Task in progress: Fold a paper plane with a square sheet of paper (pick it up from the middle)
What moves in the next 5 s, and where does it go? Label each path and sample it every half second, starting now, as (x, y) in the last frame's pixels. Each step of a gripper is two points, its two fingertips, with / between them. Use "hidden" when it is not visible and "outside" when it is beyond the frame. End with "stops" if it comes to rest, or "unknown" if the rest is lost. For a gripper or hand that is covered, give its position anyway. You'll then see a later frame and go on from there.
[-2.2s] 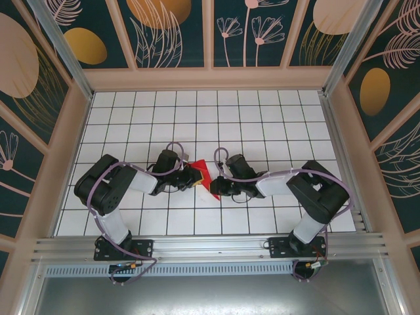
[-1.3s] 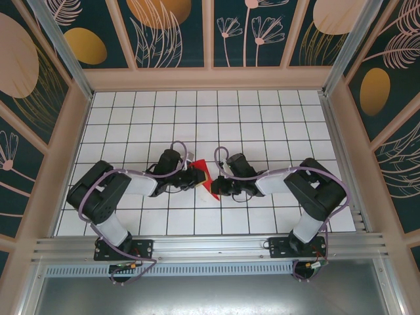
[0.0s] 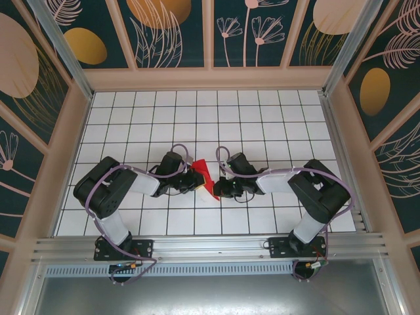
robot's right gripper: (214, 193)/(215, 193) (214, 192)/(217, 192) (217, 195)/(217, 195) (215, 195)/(218, 196) (218, 197)/(219, 197) (217, 197)/(221, 197) (210, 187)/(211, 188) (210, 193)/(211, 193) (212, 195)/(212, 196) (213, 204)/(213, 204) (213, 203)/(213, 203)

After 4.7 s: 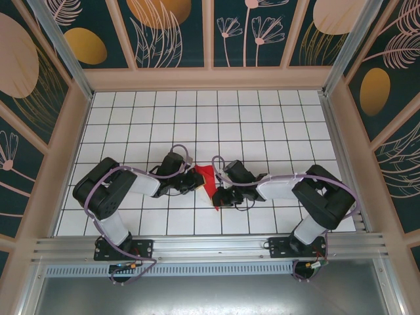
red folded paper: (207, 184) (207, 183) (204, 177) stops
robot's left gripper: (204, 182)/(205, 182) (204, 176)/(205, 175) (204, 179)/(204, 178) (204, 178)/(204, 178) (204, 178)/(204, 178) (204, 178)/(204, 178) (204, 178)/(204, 178) (204, 178)/(204, 178) (203, 176)/(204, 176) (201, 166)/(203, 166) (198, 169)/(200, 168)
robot's right gripper: (213, 204)/(214, 204) (213, 203)/(213, 203) (214, 195)/(214, 195) (217, 196)/(218, 196) (219, 198)/(220, 198) (210, 187)/(210, 187) (216, 197)/(216, 197) (218, 188)/(218, 188) (211, 184)/(211, 184) stops

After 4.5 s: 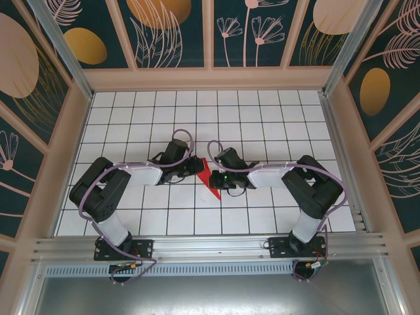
robot's left gripper: (201, 166)/(203, 166) (198, 169)/(200, 168) (196, 167)/(199, 166) (177, 153)/(180, 152) (181, 159)/(189, 157) (191, 171)/(206, 167) (193, 175)/(206, 171) (191, 176)/(199, 173) (193, 174)/(194, 174) (208, 156)/(209, 155) (200, 173)/(200, 173)
robot's right gripper: (211, 184)/(211, 184) (211, 184)/(211, 184) (211, 184)/(211, 184) (210, 184)/(210, 184) (208, 177)/(215, 178) (231, 169)/(246, 176) (235, 170)/(250, 179) (235, 172)/(250, 181) (234, 171)/(249, 179) (236, 166)/(251, 175) (222, 171)/(236, 175)

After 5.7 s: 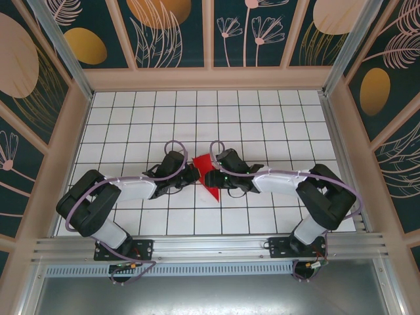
red folded paper: (208, 175) (208, 175) (208, 175) (210, 174) (214, 171) (218, 167) (216, 156) (209, 145) (207, 140) stops
robot's left gripper: (198, 174)/(199, 174) (198, 174)/(199, 174) (198, 174)/(199, 174) (192, 176)/(198, 173) (174, 173)/(193, 165) (172, 173)/(191, 165) (169, 173)/(188, 164) (166, 172)/(184, 163) (166, 172)/(184, 163) (165, 166)/(184, 157) (158, 157)/(177, 148)
robot's right gripper: (207, 181)/(217, 181) (206, 182)/(213, 182) (207, 181)/(214, 181) (211, 180)/(212, 180) (219, 170)/(221, 170) (220, 171)/(223, 171) (220, 156)/(222, 156) (209, 143)/(211, 143) (207, 144)/(211, 144) (205, 143)/(213, 144) (206, 132)/(218, 134)

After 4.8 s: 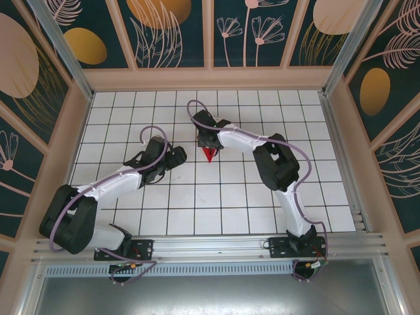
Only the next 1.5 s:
robot's left gripper: (161, 163)/(181, 154) (144, 143)/(164, 132) (109, 145)/(132, 136) (105, 147)/(128, 140)
robot's right gripper: (205, 141)/(215, 142) (233, 114)/(251, 121) (307, 140)/(327, 155) (299, 147)/(320, 158)

